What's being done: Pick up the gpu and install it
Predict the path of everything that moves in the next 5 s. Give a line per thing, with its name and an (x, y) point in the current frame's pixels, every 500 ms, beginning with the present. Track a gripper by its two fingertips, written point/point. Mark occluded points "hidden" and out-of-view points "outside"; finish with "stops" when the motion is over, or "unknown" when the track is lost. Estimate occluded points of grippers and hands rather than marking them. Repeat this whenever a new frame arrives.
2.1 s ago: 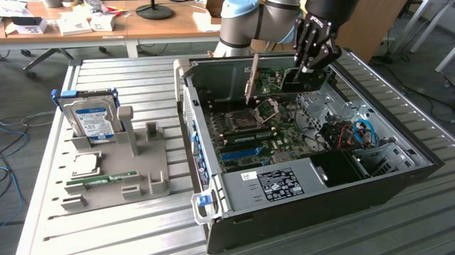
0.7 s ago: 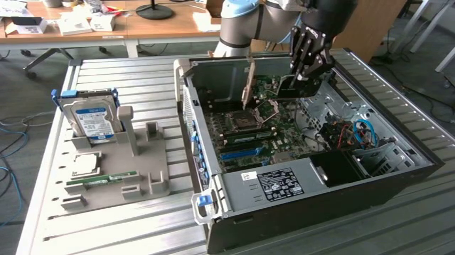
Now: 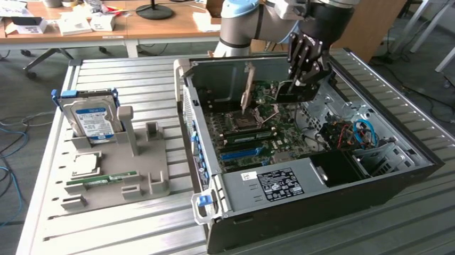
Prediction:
graphics card: (282, 92) (281, 93) (278, 94) (275, 95) (273, 97) (271, 98) (269, 100) (268, 103) (267, 105) stops
gripper: (290, 87)/(293, 92) (289, 89)/(292, 94) (288, 89)/(291, 94) (285, 89)/(287, 95) (281, 90)/(283, 95) (279, 92)/(282, 97) (278, 95)/(281, 100) (277, 98)/(280, 103) (277, 100)/(279, 105) stops

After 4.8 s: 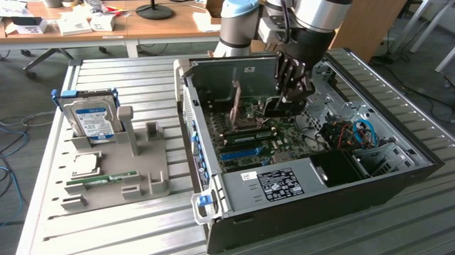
graphics card: (268, 107) (269, 109) (270, 111) (269, 113) (268, 116) (267, 119) (266, 120) stops
gripper: (278, 102)/(280, 107) (279, 105)/(282, 110) (280, 106)/(283, 112) (279, 109)/(282, 114) (278, 112)/(281, 117) (277, 114)/(280, 120) (277, 116)/(279, 121) (275, 116)/(277, 122) stops

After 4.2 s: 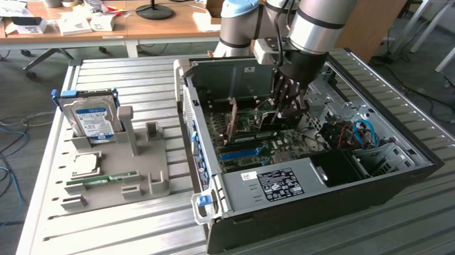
graphics card: (264, 121) (264, 122) (264, 123) (264, 124) (264, 125) (264, 126) (263, 127) (263, 128) (261, 129) stops
gripper: (274, 116)/(276, 122) (274, 117)/(276, 123) (273, 119)/(276, 124) (273, 120)/(276, 125) (273, 120)/(276, 125) (273, 121)/(276, 127) (272, 123)/(274, 129) (272, 124)/(274, 130) (270, 125)/(273, 130) stops

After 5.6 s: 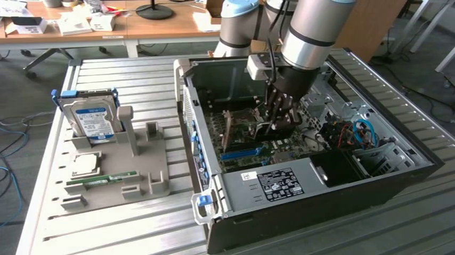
graphics card: (258, 131) (258, 132) (258, 133) (256, 134) (253, 134) (252, 135) (251, 135) (250, 136) stops
gripper: (268, 127)/(270, 133) (268, 128)/(270, 134) (267, 129)/(270, 135) (266, 129)/(268, 135) (263, 130)/(265, 136) (261, 131)/(263, 136) (258, 131)/(261, 137) stops

